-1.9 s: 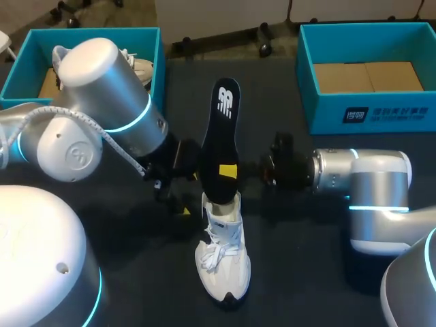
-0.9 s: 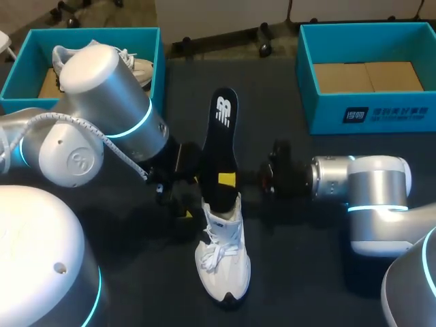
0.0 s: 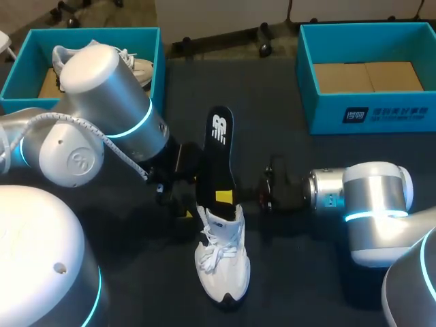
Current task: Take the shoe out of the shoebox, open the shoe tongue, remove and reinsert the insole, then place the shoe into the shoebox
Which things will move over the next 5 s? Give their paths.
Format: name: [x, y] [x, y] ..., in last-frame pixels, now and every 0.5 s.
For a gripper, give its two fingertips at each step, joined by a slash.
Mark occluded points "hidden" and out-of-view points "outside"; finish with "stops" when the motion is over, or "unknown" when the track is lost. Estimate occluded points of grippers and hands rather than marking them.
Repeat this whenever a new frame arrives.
black insole with white logo: [217, 172] [215, 170] [220, 169] [221, 172] [221, 181] [221, 187] [221, 187] [221, 192] [220, 202] stops
robot's right gripper: [216, 197]/[216, 197] [214, 195]/[214, 194] [210, 192]/[210, 188] [209, 180]/[210, 176] [208, 184]/[208, 183] [210, 198]/[210, 198] [209, 189]/[209, 184] [209, 178]/[209, 177] [208, 194]/[208, 194] [208, 194]/[208, 190] [209, 181]/[209, 179]

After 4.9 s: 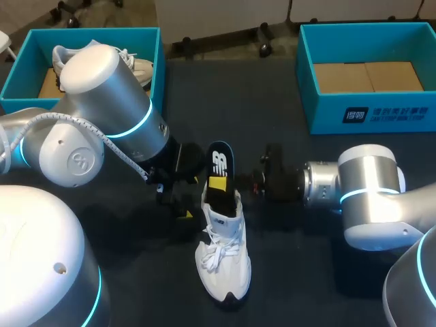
black insole with white logo: [221, 203] [220, 213] [221, 216] [221, 220] [221, 225] [222, 228] [222, 230] [222, 232] stops
robot's left gripper: [193, 185]/[188, 216] [193, 185]/[188, 216] [193, 185]/[188, 216] [193, 185]/[188, 216] [193, 185]/[188, 216] [193, 185]/[188, 216] [193, 185]/[188, 216] [193, 185]/[188, 216] [196, 183]/[191, 214] [174, 176]/[165, 207] [140, 163]/[133, 193]
robot's right gripper: [209, 182]/[210, 178] [208, 193]/[208, 192] [206, 193]/[207, 189] [210, 182]/[210, 182] [209, 194]/[209, 194] [210, 184]/[212, 180] [210, 190]/[210, 190] [208, 188]/[210, 185] [211, 177]/[214, 173] [223, 170]/[225, 168] [240, 161]/[240, 161]

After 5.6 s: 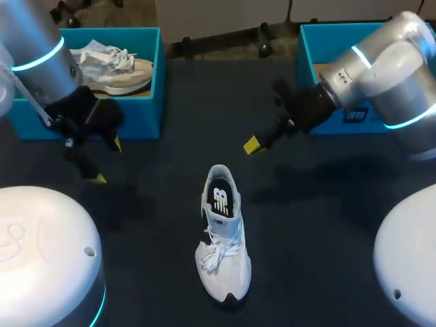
robot's left gripper: [115, 153]/[103, 181] [112, 149]/[98, 177] [103, 139]/[83, 166] [77, 125]/[48, 149] stops
robot's right gripper: [246, 152]/[249, 152] [246, 145]/[246, 145] [240, 147]/[240, 147] [215, 159]/[215, 159] [213, 165]/[213, 165] [218, 183]/[218, 183] [220, 190]/[220, 190] [224, 194]/[224, 194] [230, 194]/[230, 194] [228, 203]/[228, 203] [223, 196]/[223, 196]

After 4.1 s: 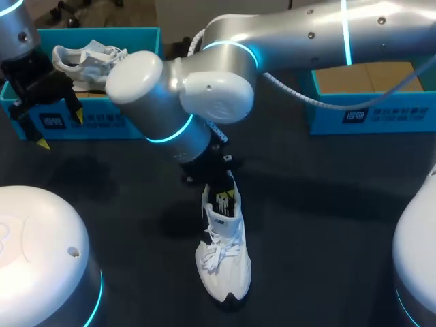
robot's right gripper: [231, 195]/[231, 195] [228, 202]/[228, 202] [223, 197]/[223, 197] [224, 199]/[224, 199] [219, 194]/[219, 194] [228, 202]/[228, 202] [218, 211]/[225, 210] [200, 214]/[235, 209] [202, 216]/[240, 212] [203, 218]/[242, 216] [204, 226]/[244, 226]

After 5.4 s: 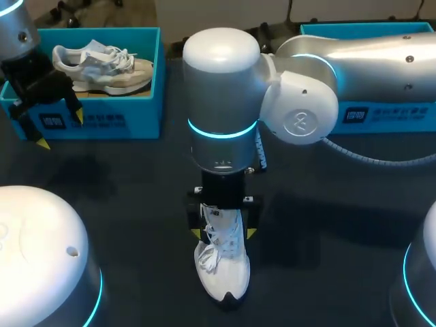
robot's right gripper: [202, 236]/[244, 236] [207, 246]/[225, 245] [214, 231]/[229, 230] [219, 223]/[232, 223] [214, 212]/[227, 210] [216, 210]/[228, 207] [218, 185]/[240, 171] [224, 185]/[240, 156] [229, 183]/[226, 153] [220, 183]/[215, 154] [220, 184]/[217, 156]

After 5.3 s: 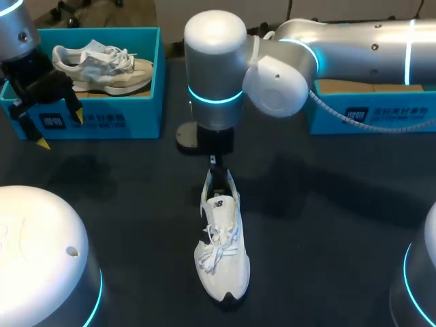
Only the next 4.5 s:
white sneaker: [221, 236] [221, 236] [222, 236] [225, 226] [245, 192] [267, 166] [304, 114] [326, 82] [347, 57] [378, 34]
black insole with white logo: [221, 236] [221, 236] [222, 236] [225, 227] hidden hidden hidden hidden hidden hidden
robot's right gripper: [219, 190]/[218, 162] [219, 193]/[219, 165] [220, 190]/[220, 175] [220, 179]/[220, 174] [236, 138]/[235, 133] [243, 132]/[243, 127] [293, 65]/[292, 60] [309, 40]/[308, 35] [329, 22]/[328, 18] outside

